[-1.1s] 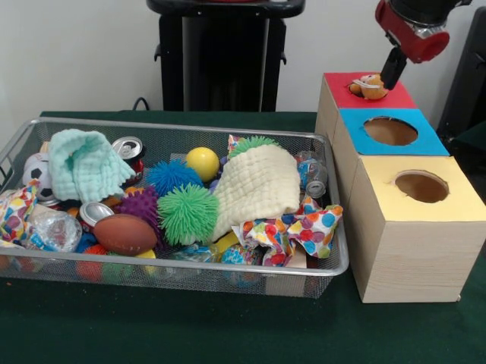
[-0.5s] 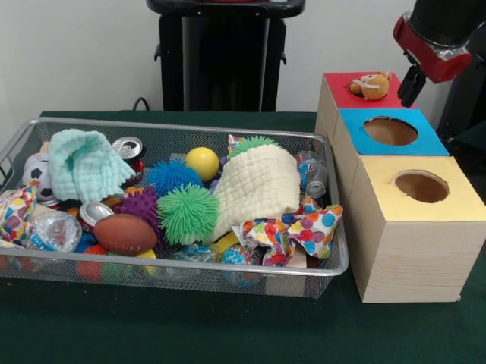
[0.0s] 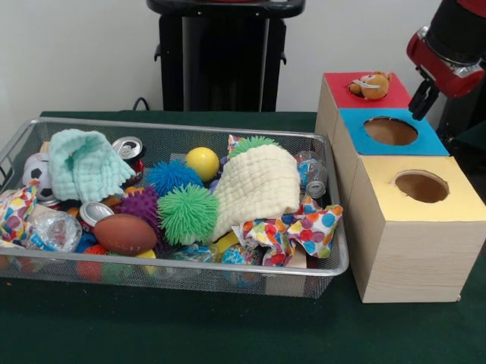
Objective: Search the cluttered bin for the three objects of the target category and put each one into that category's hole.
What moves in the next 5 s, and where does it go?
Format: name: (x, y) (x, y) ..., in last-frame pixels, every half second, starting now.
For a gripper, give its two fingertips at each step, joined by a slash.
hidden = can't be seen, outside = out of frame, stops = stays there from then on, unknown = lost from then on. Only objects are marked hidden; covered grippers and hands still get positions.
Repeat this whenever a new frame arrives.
gripper: (413, 111)/(413, 111) (412, 104)/(412, 104) (410, 74)/(410, 74) (429, 42)/(429, 42) (402, 38)/(402, 38) (380, 46)/(380, 46) (385, 54)/(385, 54) (385, 68)/(385, 68) (369, 69)/(369, 69) (359, 84)/(359, 84) (366, 109)/(366, 109)

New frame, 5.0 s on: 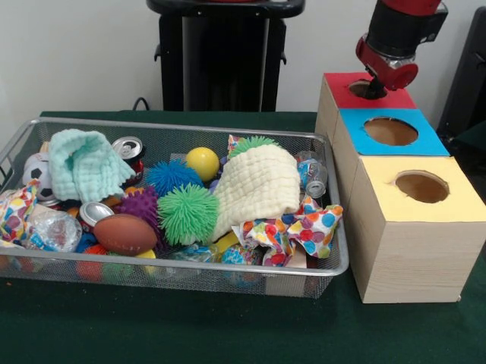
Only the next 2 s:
gripper: (364, 108)/(364, 108) (367, 92)/(367, 92) (344, 67)/(344, 67) (333, 65)/(333, 65) (296, 71)/(296, 71)

